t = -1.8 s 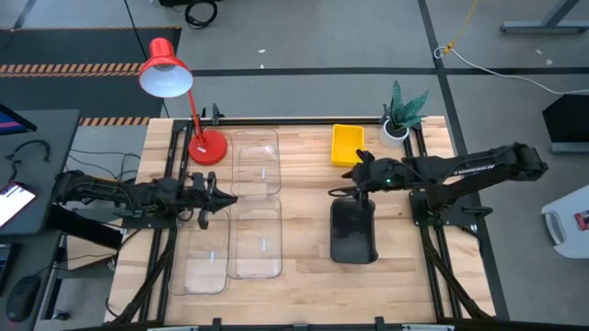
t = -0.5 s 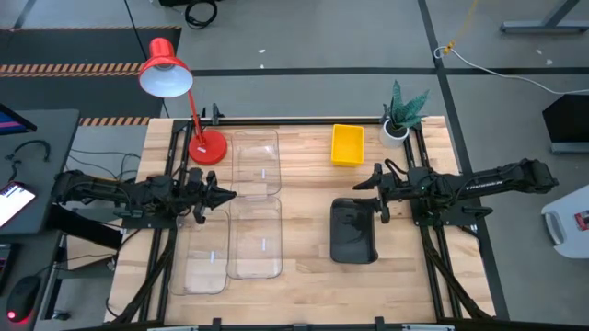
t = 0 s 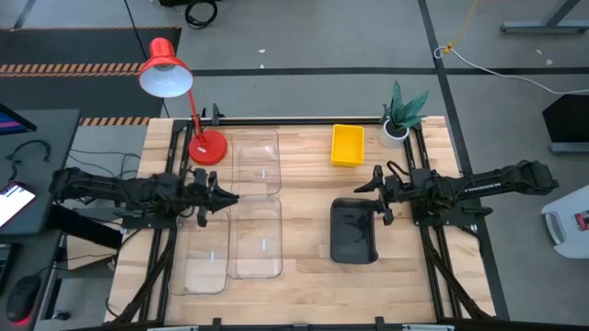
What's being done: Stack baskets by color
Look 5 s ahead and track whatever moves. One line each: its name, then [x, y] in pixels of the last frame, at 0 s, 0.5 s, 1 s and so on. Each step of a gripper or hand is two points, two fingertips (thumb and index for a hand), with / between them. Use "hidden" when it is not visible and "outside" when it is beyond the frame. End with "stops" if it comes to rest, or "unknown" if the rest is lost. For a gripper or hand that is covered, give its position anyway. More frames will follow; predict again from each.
robot's left gripper: [238, 198]/[238, 200] [242, 207]/[241, 210] [249, 226]/[248, 229] [256, 241]/[256, 245] [258, 264]/[258, 268] [261, 274]/[261, 279] [263, 266]/[265, 283] [258, 268]/[260, 283] [258, 267]/[259, 278] [258, 271]/[258, 272] [256, 280]/[256, 280]

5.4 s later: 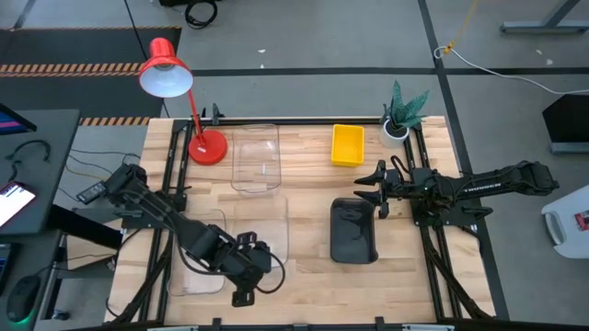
clear plastic basket: [260, 230] [265, 209] [259, 184] [255, 163] [255, 150] [253, 153] [254, 157] stops
robot's left gripper: [261, 276]/[261, 277] [261, 256]/[261, 256] [255, 224]/[255, 224] [253, 194]/[253, 194] [256, 180]/[256, 181] [257, 181]/[258, 182] [257, 177]/[258, 184] [257, 182]/[259, 194] [231, 216]/[233, 225] [209, 213]/[211, 222] [219, 246]/[220, 249]

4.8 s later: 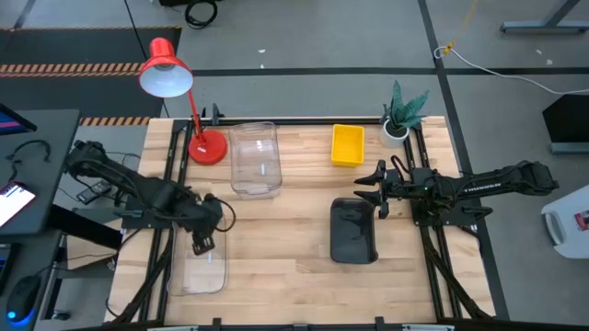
clear plastic basket: [199, 252] [199, 252] [199, 252] [199, 252] [199, 252] [199, 250] [205, 239] [207, 228] [218, 208] [234, 179] [243, 155]
robot's left gripper: [210, 230]/[212, 235] [214, 264]/[215, 268] [204, 297]/[204, 299] [204, 289]/[207, 302] [202, 288]/[204, 298] [206, 293]/[206, 293] [214, 285]/[214, 285] [219, 269]/[219, 269] [225, 257]/[225, 257] [243, 227]/[243, 227] [251, 193]/[251, 193]

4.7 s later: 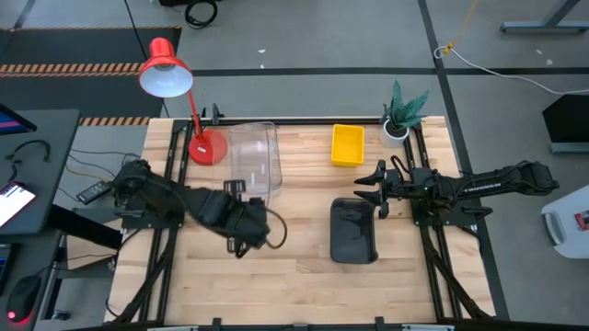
clear plastic basket: [240, 167] [245, 147] [246, 142] [249, 149] [252, 156] [254, 162] stops
robot's left gripper: [247, 213]/[247, 213] [252, 184]/[252, 184] [257, 175]/[257, 175] [259, 179]/[259, 179] [258, 192]/[258, 193] [258, 189]/[259, 196] [260, 189]/[262, 199] [251, 184]/[253, 192] [243, 188]/[244, 196] [240, 189]/[241, 196] [238, 190]/[238, 197]
robot's right gripper: [354, 191]/[354, 181] [354, 191]/[354, 181] [354, 191]/[354, 181] [354, 191]/[354, 181] [354, 191]/[354, 181] [354, 191]/[354, 181] [354, 191]/[354, 182] [354, 191]/[354, 181] [353, 192]/[353, 183] [359, 197]/[359, 188] [367, 193]/[366, 183]

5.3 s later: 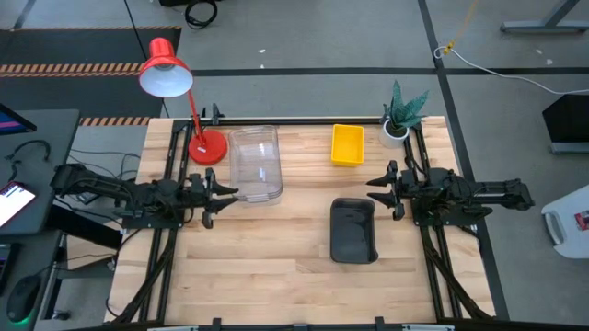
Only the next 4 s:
human hand: outside outside outside outside outside outside [0, 311]/[5, 289] [1, 304]/[13, 284] [2, 300]/[19, 281]
robot's left gripper: [238, 191]/[238, 198] [235, 192]/[235, 197] [227, 201]/[227, 201] [228, 206]/[227, 207] stops

